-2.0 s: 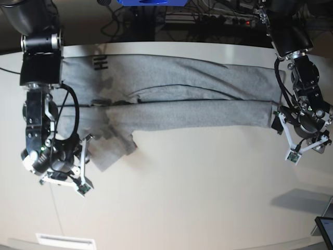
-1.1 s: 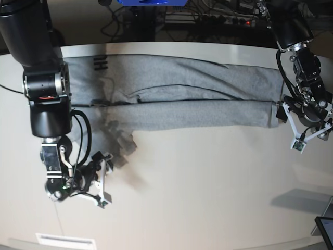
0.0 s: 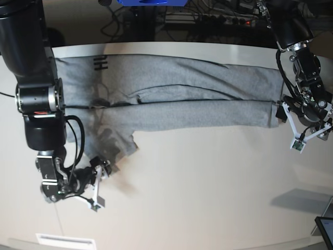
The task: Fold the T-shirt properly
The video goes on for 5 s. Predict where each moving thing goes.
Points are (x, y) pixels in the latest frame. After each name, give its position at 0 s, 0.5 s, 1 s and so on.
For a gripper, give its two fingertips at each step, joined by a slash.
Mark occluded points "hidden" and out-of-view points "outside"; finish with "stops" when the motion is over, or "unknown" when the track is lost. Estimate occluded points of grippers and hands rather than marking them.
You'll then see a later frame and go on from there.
grey T-shirt with black lettering: (147, 99) (147, 99) (147, 99) (147, 99) (147, 98) (148, 97) (150, 95) (151, 94) (151, 92) stops
robot's left gripper: (309, 127)/(285, 115) (309, 127)/(285, 115) (309, 127)/(285, 116) (309, 128)/(285, 117) (308, 127)/(284, 115) (293, 136)/(270, 122) (281, 129)/(259, 116) (279, 131)/(258, 117) stops
robot's right gripper: (108, 170)/(95, 177) (112, 161)/(99, 169) (107, 164)/(106, 165) (95, 169)/(94, 170) (84, 153)/(84, 153) (84, 117)/(83, 117) (89, 103)/(88, 104) (99, 101)/(98, 101) (92, 84)/(91, 84) (74, 70)/(74, 71) (74, 65)/(73, 66)

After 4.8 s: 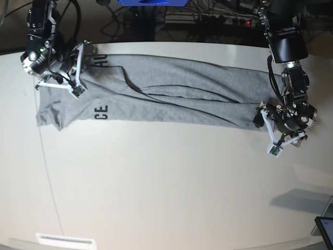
robot's left gripper: (278, 131)/(257, 118) (277, 132)/(256, 120) (276, 133)/(254, 120) (276, 133)/(254, 121) (282, 140)/(260, 126) (295, 137)/(271, 126) (294, 130)/(270, 126) (296, 135)/(274, 134) (281, 129)/(265, 128) (281, 129)/(266, 128) (271, 130)/(268, 130)
robot's right gripper: (73, 71)/(73, 71) (77, 63)/(76, 64) (77, 73)/(76, 74) (69, 68)/(68, 69) (61, 64)/(49, 68) (47, 72)/(35, 75) (40, 72)/(28, 74) (41, 71)/(29, 73) stops

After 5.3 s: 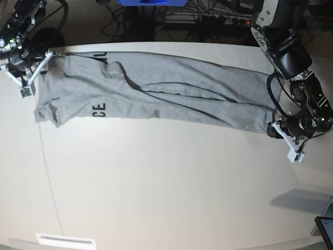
robot's left gripper: (277, 131)/(268, 130) (278, 132)/(264, 130) (277, 131)/(263, 130) (270, 131)/(265, 130) (268, 131)/(268, 131) (275, 131)/(274, 131) (272, 109)/(272, 109) (267, 91)/(266, 91) (284, 88)/(284, 88) (271, 84)/(271, 84) (276, 86)/(276, 85)
robot's right gripper: (43, 71)/(31, 73) (43, 71)/(31, 73) (43, 71)/(31, 73) (43, 71)/(31, 73) (43, 71)/(31, 73) (46, 68)/(34, 70) (51, 73)/(39, 75) (50, 76)/(38, 78) (50, 75)/(38, 78) (49, 76)/(38, 78) (49, 84)/(37, 85)

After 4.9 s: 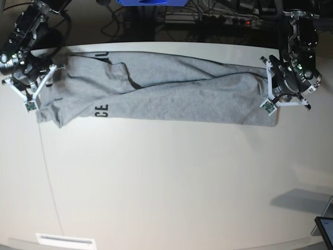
grey T-shirt with black lettering: (152, 88) (152, 88) (152, 88) (152, 88) (153, 91) (155, 104) (157, 113) (154, 108) stops
robot's left gripper: (276, 85)/(276, 85) (282, 104)/(270, 91) (268, 109)/(268, 109) (269, 91)/(264, 87) (271, 86)/(262, 79) (275, 104)/(267, 98) (272, 113)/(263, 107) (271, 113)/(262, 107) (283, 114)/(274, 109) stops
robot's right gripper: (49, 83)/(37, 85) (53, 80)/(41, 82) (44, 90)/(32, 92) (59, 95)/(42, 102) (68, 81)/(53, 87) (70, 102)/(56, 106) (64, 99)/(49, 104) (54, 126)/(38, 133) (75, 132)/(60, 140) (73, 134)/(64, 139) (71, 135)/(66, 137)

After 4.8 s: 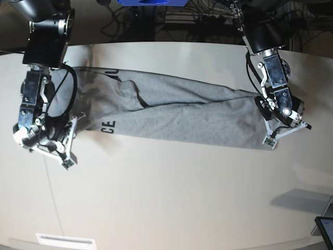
robot's right gripper: (71, 135)/(66, 138) (76, 132)/(62, 140) (77, 130)/(68, 135) (69, 134)/(69, 135) (61, 114)/(61, 114) (58, 102)/(58, 102) (65, 124)/(46, 133) (66, 134)/(54, 139) (69, 134)/(65, 136) (68, 130)/(68, 130) (64, 126)/(63, 126)

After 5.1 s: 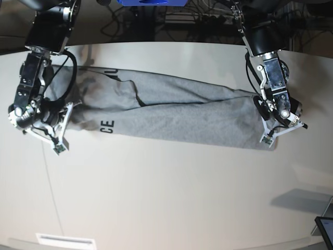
grey T-shirt with black lettering: (154, 108) (154, 108) (154, 108) (154, 108) (154, 108) (154, 108) (154, 108) (154, 108) (150, 110) (145, 116) (140, 126)
robot's left gripper: (280, 113)/(271, 108) (280, 113)/(271, 108) (279, 113)/(270, 108) (280, 113)/(270, 108) (280, 116)/(271, 111) (280, 117)/(271, 112) (294, 122)/(282, 117) (286, 111)/(273, 106) (281, 103)/(269, 98) (268, 111)/(256, 105) (250, 119)/(238, 112)
robot's right gripper: (63, 122)/(63, 122) (64, 106)/(64, 106) (55, 95)/(55, 95) (45, 85)/(32, 88) (46, 110)/(38, 113) (63, 90)/(56, 92) (70, 96)/(57, 103) (86, 97)/(72, 106) (85, 91)/(71, 98) (74, 101)/(61, 107) (66, 112)/(53, 117)

